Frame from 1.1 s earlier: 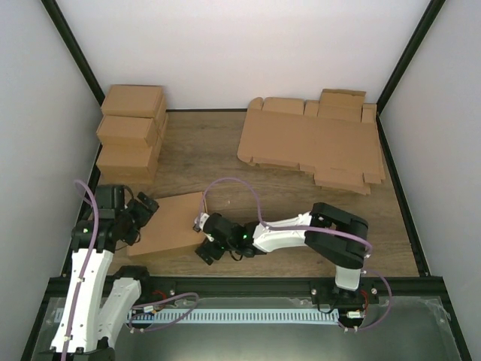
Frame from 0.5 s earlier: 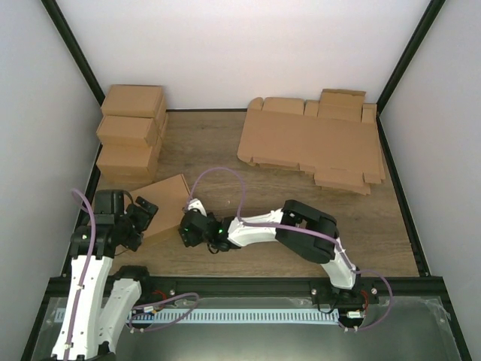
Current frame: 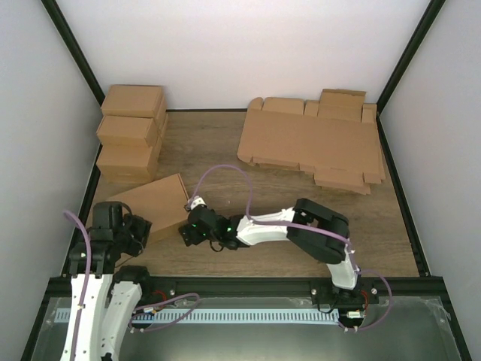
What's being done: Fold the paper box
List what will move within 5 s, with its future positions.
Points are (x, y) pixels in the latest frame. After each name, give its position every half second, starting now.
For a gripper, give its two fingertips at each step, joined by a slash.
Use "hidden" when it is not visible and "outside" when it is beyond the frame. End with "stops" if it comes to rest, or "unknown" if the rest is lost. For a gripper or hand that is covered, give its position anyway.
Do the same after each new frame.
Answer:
large folded cardboard box: (150, 208) (150, 208) (143, 206) (135, 203) (128, 200) (127, 196) (125, 191) stops
small folded cardboard box: (128, 162) (128, 162) (127, 162) (127, 161) (126, 160) (127, 156) (128, 152) stops
small folded cardboard box: (127, 131) (127, 131) (127, 131) (127, 131) (127, 130) (128, 126) (130, 123) stops
small folded cardboard box: (134, 104) (134, 104) (134, 104) (134, 104) (134, 103) (135, 100) (136, 97) stops
robot's left gripper: (148, 230)/(150, 223) (155, 241)/(155, 241) (153, 235)/(153, 235) (140, 231)/(140, 231) (122, 226)/(122, 226) (122, 225)/(122, 225) (124, 216)/(124, 216) (123, 213)/(123, 212) (107, 207)/(111, 187) (121, 192)/(138, 173) (130, 177)/(156, 169)
robot's right gripper: (179, 231)/(200, 219) (191, 226)/(212, 213) (199, 214)/(207, 209) (180, 218)/(184, 215) (159, 221)/(163, 216) (160, 221)/(166, 215) (196, 219)/(203, 211) (221, 222)/(233, 211) (256, 198)/(278, 188) (305, 170)/(328, 176) (304, 176)/(329, 175)

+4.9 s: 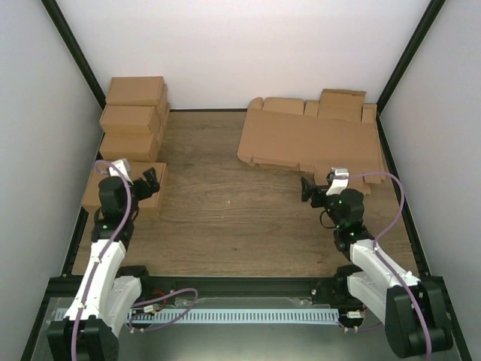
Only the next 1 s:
robot's left gripper: (128, 177)/(153, 168) (133, 177)/(160, 173) (134, 169)/(160, 165)
robot's right gripper: (303, 177)/(328, 176) (314, 169)/(342, 168) (312, 168)/(338, 166)

